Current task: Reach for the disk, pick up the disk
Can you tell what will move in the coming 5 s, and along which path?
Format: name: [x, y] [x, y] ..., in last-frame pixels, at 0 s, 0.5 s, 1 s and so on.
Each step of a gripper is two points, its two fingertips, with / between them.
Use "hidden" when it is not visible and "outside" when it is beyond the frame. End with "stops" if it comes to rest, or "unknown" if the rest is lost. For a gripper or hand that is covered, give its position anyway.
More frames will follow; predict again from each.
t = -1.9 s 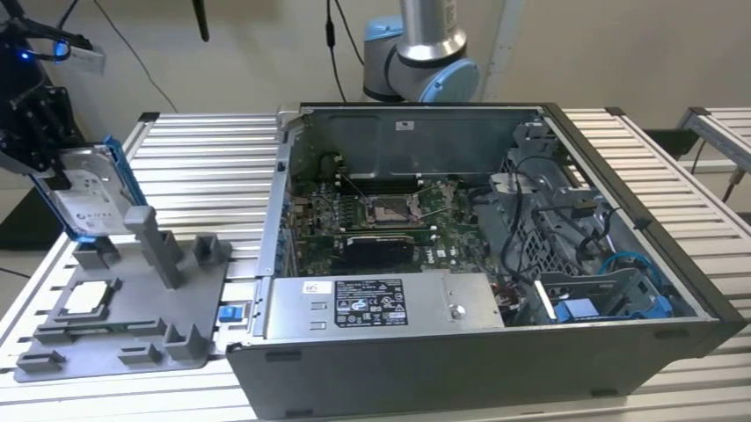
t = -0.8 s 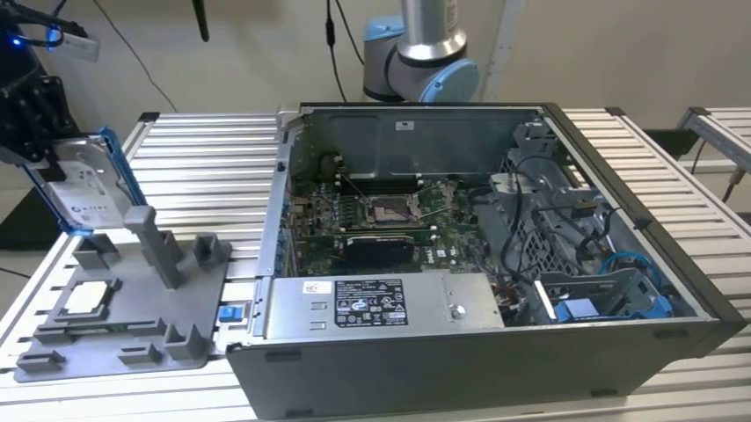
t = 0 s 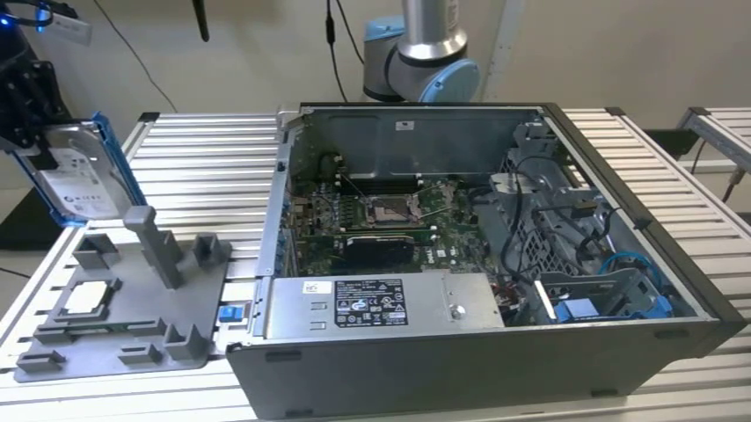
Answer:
hard disk in blue caddy: [79, 172] [75, 165] [71, 159] [68, 153] [65, 146] [61, 138] [58, 131] [53, 122] [47, 114] [43, 105] [39, 98]
gripper: [58, 162]/[58, 162] [54, 155]/[54, 155] [50, 149]/[50, 149] [45, 142]/[45, 142] [40, 135]/[40, 135] [35, 127]/[35, 127] [31, 120]/[31, 120] [25, 111]/[25, 111] [18, 101]/[18, 101] [13, 94]/[13, 94] [8, 86]/[8, 86]

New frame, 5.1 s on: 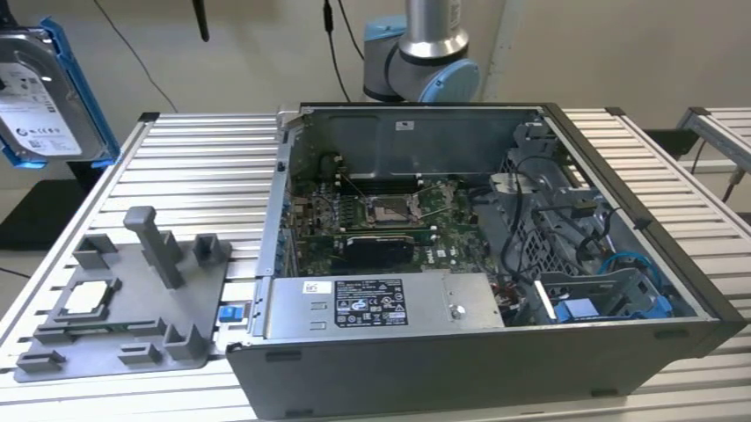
hard disk in blue caddy: [38, 96] [33, 86] [26, 73] [21, 63] [16, 54] [14, 50] [12, 45] [9, 41] [11, 41] [18, 41] [27, 41]
gripper: [7, 85]/[7, 85] outside outside outside outside outside outside outside outside outside outside

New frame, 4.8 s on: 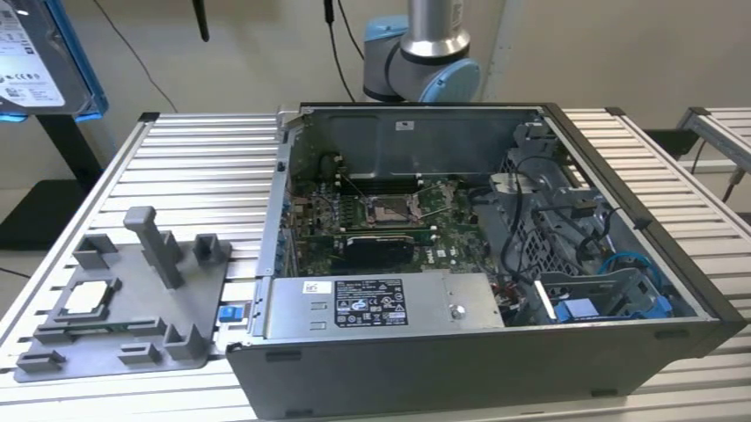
hard disk in blue caddy: [22, 41] [35, 41] [47, 41] [60, 41] [73, 41] [84, 41] [96, 41] [108, 41] [120, 40] [131, 40] [144, 40]
gripper: outside outside [6, 21]/[6, 21] [21, 21]/[21, 21] [34, 21]/[34, 21] [48, 21]/[48, 21] [62, 21]/[62, 21] [75, 21]/[75, 21] [88, 21]/[88, 21] [101, 21]/[101, 21] [113, 21]/[113, 21]

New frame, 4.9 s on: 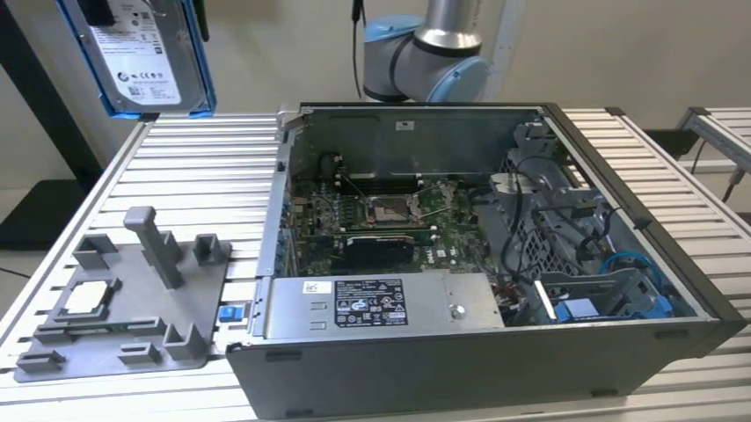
hard disk in blue caddy: [141, 40] [154, 40] [168, 40] [182, 40] [195, 40] [209, 40] [223, 39] [237, 39] [251, 39] [266, 39] [280, 39]
gripper: [111, 21]/[111, 21] [124, 21]/[124, 21] [137, 21]/[137, 21] [151, 21]/[151, 21] [167, 21]/[167, 21] [182, 21]/[182, 21] [197, 21]/[197, 21] [211, 21]/[211, 21] [226, 21]/[226, 21] [242, 21]/[242, 21] [257, 21]/[257, 21]

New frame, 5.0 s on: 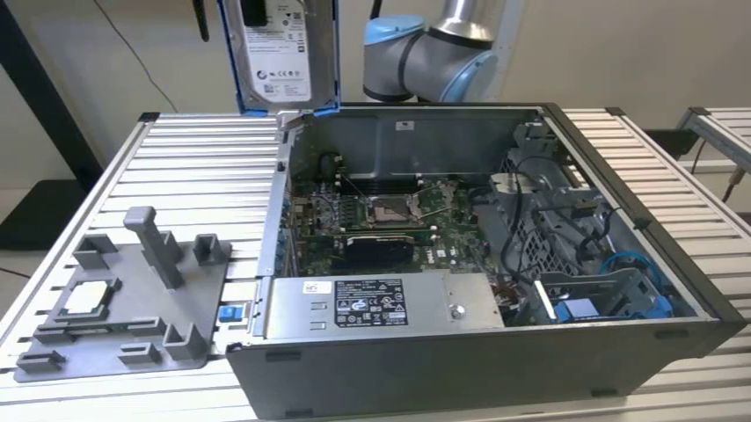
hard disk in blue caddy: [280, 39] [296, 38] [311, 38] [326, 38] [343, 38] [360, 38] [377, 37] [394, 36] [410, 36] [426, 36] [443, 36]
gripper: [257, 21]/[257, 21] [271, 21]/[271, 21] [286, 21]/[286, 21] [302, 21]/[302, 21] [320, 21]/[320, 21] [338, 21]/[338, 21] [354, 21]/[354, 21] [371, 21]/[371, 21] [387, 21]/[387, 21] [403, 21]/[403, 21] [419, 21]/[419, 21]

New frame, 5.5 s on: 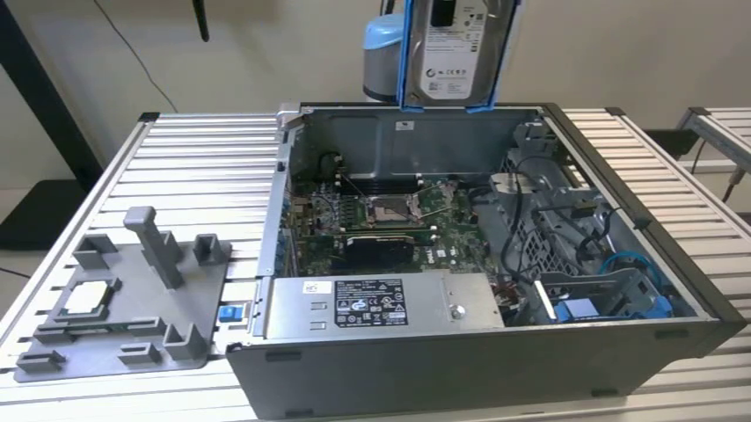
hard disk in blue caddy: [459, 35] [475, 35] [490, 35] [507, 34] [523, 34] [537, 34] [551, 34] [560, 34] stops
gripper: [436, 21]/[436, 21] [453, 21]/[453, 21] [470, 21]/[470, 21] [486, 21]/[486, 21] [503, 21]/[503, 21] [519, 21]/[519, 21] [533, 21]/[533, 21] [543, 21]/[543, 21] stops

